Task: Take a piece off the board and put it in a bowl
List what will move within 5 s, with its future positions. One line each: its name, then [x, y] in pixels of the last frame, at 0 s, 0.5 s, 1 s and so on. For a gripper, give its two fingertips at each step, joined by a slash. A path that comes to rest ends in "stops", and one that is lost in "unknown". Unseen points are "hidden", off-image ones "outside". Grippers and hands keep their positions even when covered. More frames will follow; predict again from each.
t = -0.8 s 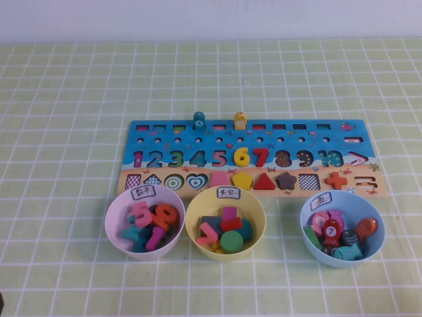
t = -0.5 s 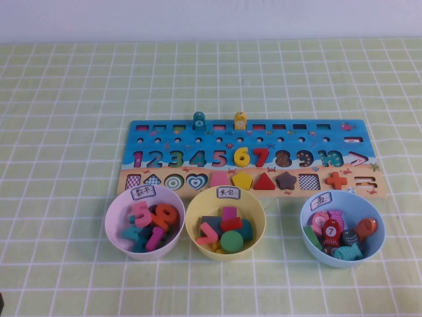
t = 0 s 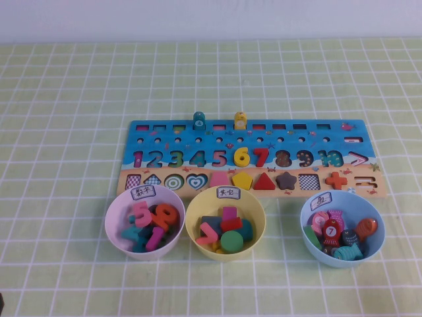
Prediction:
robot's right gripper: outside outside outside outside outside [386, 146]/[386, 146] [349, 163]/[349, 163] [286, 167]/[306, 156] [268, 185]/[285, 171] [255, 186]/[270, 171] [256, 191]/[269, 177]

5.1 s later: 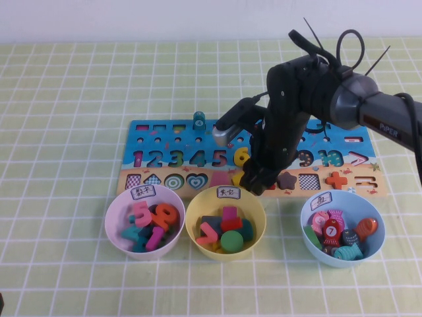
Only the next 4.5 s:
red triangle piece: [264, 182] [266, 182] [266, 171] hidden hidden hidden hidden [211, 219] stops
robot's right gripper: [257, 191]/[269, 178] [258, 191]/[270, 179] [258, 178]/[270, 166] [240, 164]/[253, 150] [212, 222]/[222, 205] [219, 230]/[233, 208] [240, 186]/[240, 186] [327, 201]/[327, 201] outside outside

